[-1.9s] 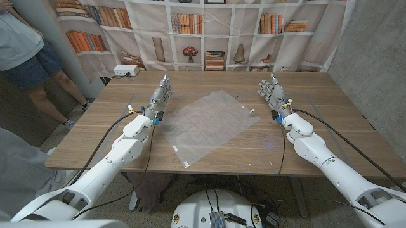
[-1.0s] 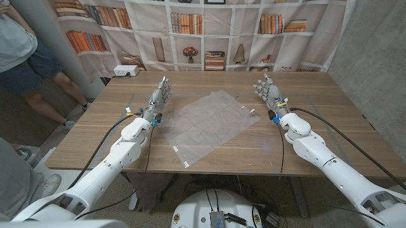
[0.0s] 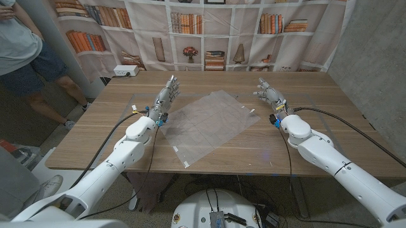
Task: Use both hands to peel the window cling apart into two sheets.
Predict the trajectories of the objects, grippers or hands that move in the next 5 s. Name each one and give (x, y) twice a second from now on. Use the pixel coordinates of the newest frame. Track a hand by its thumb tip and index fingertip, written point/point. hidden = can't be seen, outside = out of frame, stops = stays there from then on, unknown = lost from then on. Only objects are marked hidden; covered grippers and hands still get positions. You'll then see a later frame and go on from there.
right robot hand: (259, 79)/(257, 86) (258, 80)/(257, 88) (257, 83)/(258, 91) (257, 86)/(259, 93) (256, 89)/(260, 96) (255, 92)/(261, 99) (254, 96)/(261, 103) (252, 98)/(258, 106) (251, 101)/(252, 110) (250, 103)/(251, 112) (247, 105)/(250, 113)

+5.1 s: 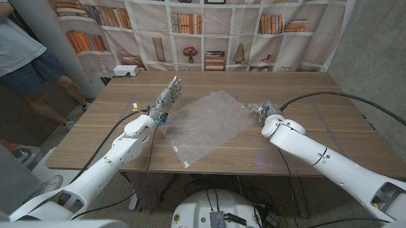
right robot hand: (247, 105)/(251, 113) (245, 106)/(252, 114) (244, 107)/(253, 115) (244, 107)/(252, 115) (244, 109)/(250, 115) (247, 111)/(250, 116) (248, 113)/(249, 116) (248, 113)/(249, 116) (246, 111)/(247, 114) (246, 109)/(247, 112) (248, 105)/(249, 107)

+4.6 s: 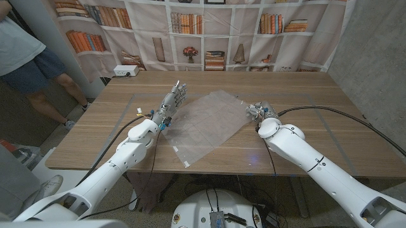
translucent window cling sheet: (207, 124) (210, 122) (213, 119) (216, 117) (220, 113) (224, 109) (228, 105) (232, 99) (234, 92) (235, 88) (235, 85)
left robot hand: (179, 80)/(185, 84) (180, 80)/(186, 84) (181, 80)/(187, 84) (181, 80)/(188, 84) (183, 78)/(190, 81) (185, 75)/(191, 79) (186, 72)/(193, 76) (187, 71)/(194, 74) stops
right robot hand: (246, 108)/(247, 111) (249, 103)/(250, 105) (251, 99)/(252, 98) (254, 94)/(255, 92) (256, 88)/(257, 86) (258, 82)/(259, 80) (259, 76)/(261, 73) (260, 68)/(261, 65) (260, 62)/(260, 59) (260, 57)/(260, 54) (261, 54)/(261, 51)

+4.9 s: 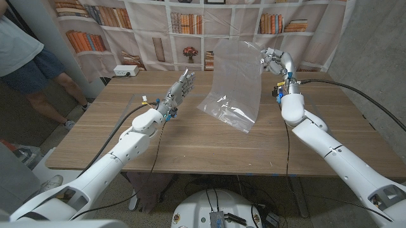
translucent window cling sheet: (235, 85) (236, 84) (236, 83) (235, 84) (235, 86) (234, 87) (232, 88) (230, 89) (227, 89) (225, 88) (222, 87)
left robot hand: (187, 70)/(194, 73) (189, 63)/(197, 67) (192, 57)/(200, 61) (192, 51)/(201, 57) (192, 46)/(201, 54) (192, 40)/(201, 50) (191, 33)/(199, 42) (191, 27)/(197, 36) (192, 24)/(199, 35) (194, 23)/(202, 36) (199, 26)/(206, 40)
right robot hand: (261, 54)/(261, 51) (261, 53)/(261, 50) (260, 52)/(260, 48) (258, 53)/(258, 50) (256, 56)/(256, 53) (253, 58)/(253, 55) (249, 61)/(248, 58) (244, 63)/(244, 60) (242, 63)/(241, 60) (239, 61)/(238, 58) (236, 58)/(235, 54)

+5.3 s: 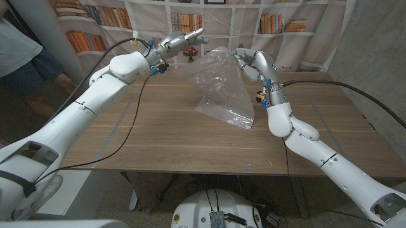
left robot hand: (202, 29)/(207, 42) (204, 32)/(209, 47) (205, 32)/(209, 48) (206, 33)/(210, 49) (207, 34)/(210, 50) (207, 34)/(211, 50) (206, 34)/(211, 50) (207, 34)/(211, 52) (209, 36)/(211, 53) (211, 37)/(212, 54) (212, 38)/(212, 55)

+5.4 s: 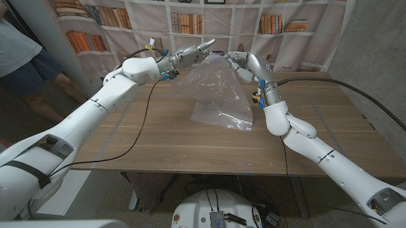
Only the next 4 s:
left robot hand: (214, 41)/(212, 55) (214, 42)/(211, 56) (217, 46)/(212, 57) (219, 49)/(212, 58) (222, 52)/(213, 58) (223, 53)/(213, 59) (224, 55)/(214, 59) stops

